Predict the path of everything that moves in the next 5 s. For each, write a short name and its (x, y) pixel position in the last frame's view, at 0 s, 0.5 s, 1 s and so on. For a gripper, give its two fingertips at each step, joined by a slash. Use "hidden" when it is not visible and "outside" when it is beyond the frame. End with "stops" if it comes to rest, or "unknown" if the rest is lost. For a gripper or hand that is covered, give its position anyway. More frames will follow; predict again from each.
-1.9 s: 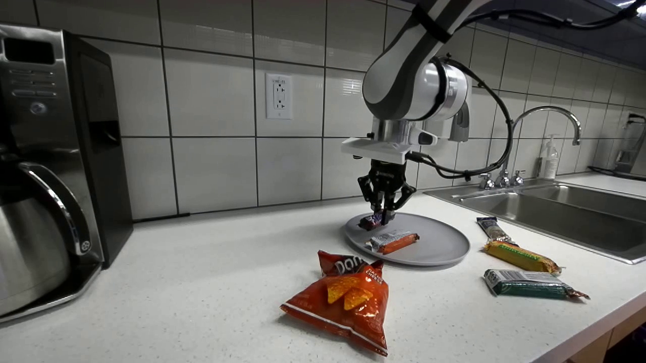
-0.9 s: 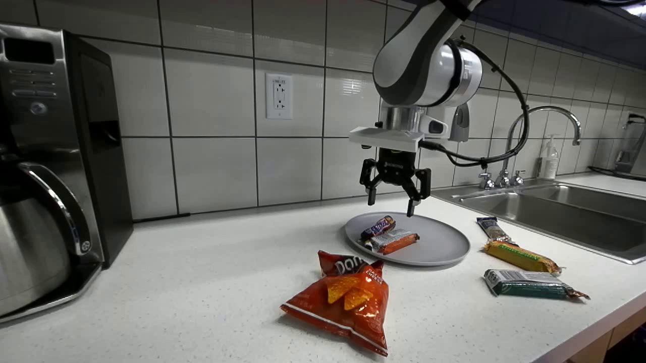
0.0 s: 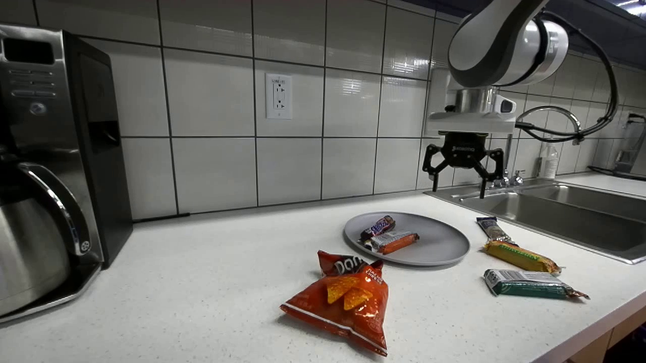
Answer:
dark blue and silver snack bar: (496, 232) (496, 232) (496, 232) (496, 232) (496, 232) (496, 232) (496, 232) (496, 232) (496, 232) (495, 231) (484, 221)
gripper: (479, 197)/(436, 192) (507, 205)/(462, 201) (524, 210)/(480, 206) (532, 217)/(487, 213) (535, 231)/(491, 227) (525, 228)/(483, 223) (522, 229)/(480, 223) (521, 230)/(479, 224) (515, 232)/(482, 228) (502, 232)/(489, 231) (492, 224)/(479, 222)

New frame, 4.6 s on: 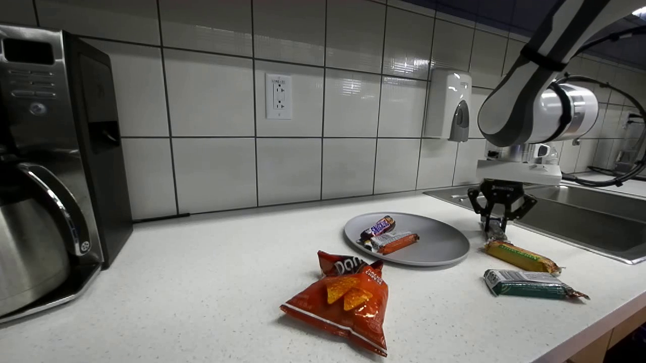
dark blue and silver snack bar: (495, 231) (481, 219) (457, 205) (438, 204) (421, 213) (411, 223) (414, 230) stops
gripper: (501, 232)/(487, 230) (487, 219)/(474, 218) (461, 202)/(449, 201) (439, 202)/(428, 201) (421, 212)/(411, 212) (410, 221)/(400, 222) (415, 222)/(396, 223) (422, 212)/(392, 209) (439, 209)/(407, 206) stops

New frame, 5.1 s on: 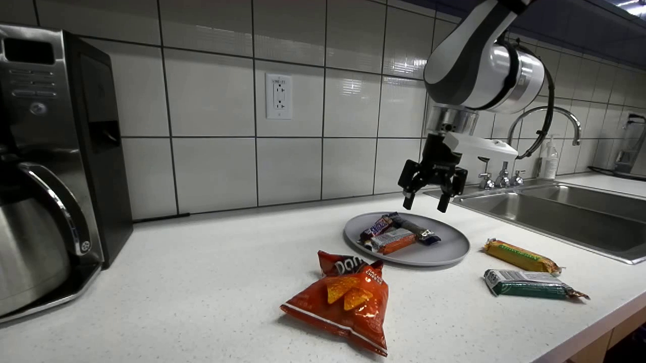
yellow granola bar: (522, 257) (522, 257) (522, 257) (522, 257) (522, 257) (522, 257) (522, 257) (522, 257) (521, 253) (508, 240) (496, 228)
gripper: (439, 211)/(409, 209) (455, 209)/(427, 210) (485, 212)/(456, 216) (509, 221)/(481, 226) (533, 227)/(506, 236) (544, 234)/(517, 243) (541, 240)/(514, 249) (541, 247)/(514, 257) (532, 252)/(517, 257) (526, 248)/(515, 252) (503, 226)/(492, 230)

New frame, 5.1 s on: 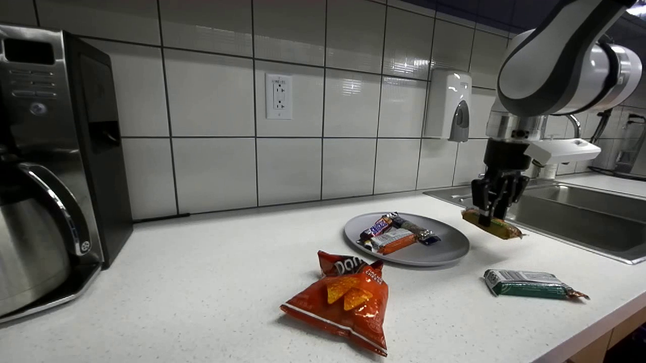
yellow granola bar: (493, 225) (469, 212) (451, 214) (444, 220) (436, 227) stops
gripper: (497, 222)/(485, 225) (474, 210)/(463, 213) (457, 212)/(445, 215) (444, 222)/(433, 225) (445, 216)/(425, 220) (438, 203)/(413, 206) (437, 199)/(416, 203) (459, 207)/(448, 213) (489, 216)/(488, 225) (519, 229)/(530, 241) (521, 230)/(532, 242)

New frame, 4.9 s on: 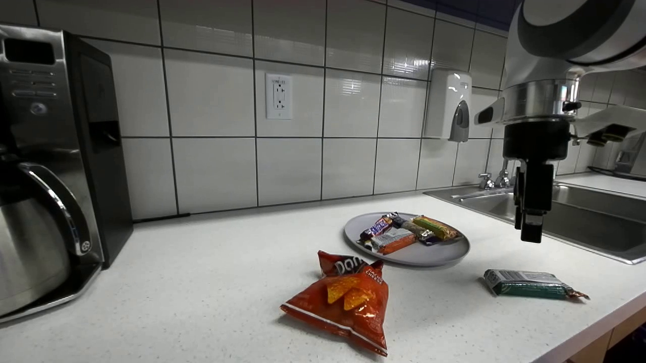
green snack bar: (532, 284) (532, 284) (532, 284) (532, 284) (532, 284) (532, 284) (532, 284) (532, 284) (533, 285) (532, 283) (523, 265)
gripper: (520, 229)/(532, 242) (521, 232)/(533, 244) (529, 241)/(550, 258) (518, 244)/(544, 267) (512, 252)/(536, 277) (520, 264)/(545, 293) (522, 267)/(547, 296) (522, 267)/(546, 296) (525, 278)/(538, 294) (524, 276)/(534, 289) (514, 257)/(525, 269)

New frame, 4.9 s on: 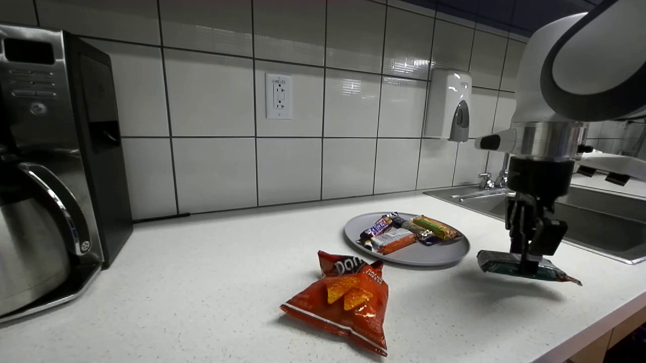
green snack bar: (525, 267) (507, 249) (486, 242) (463, 242) (446, 248) (437, 248) (433, 250) stops
gripper: (515, 260)/(527, 272) (499, 242)/(512, 253) (479, 235)/(492, 244) (455, 237)/(467, 246) (439, 244)/(450, 252) (429, 239)/(444, 252) (425, 223)/(450, 241) (443, 214)/(463, 231) (470, 208)/(483, 224) (500, 206)/(504, 221) (536, 202)/(540, 213)

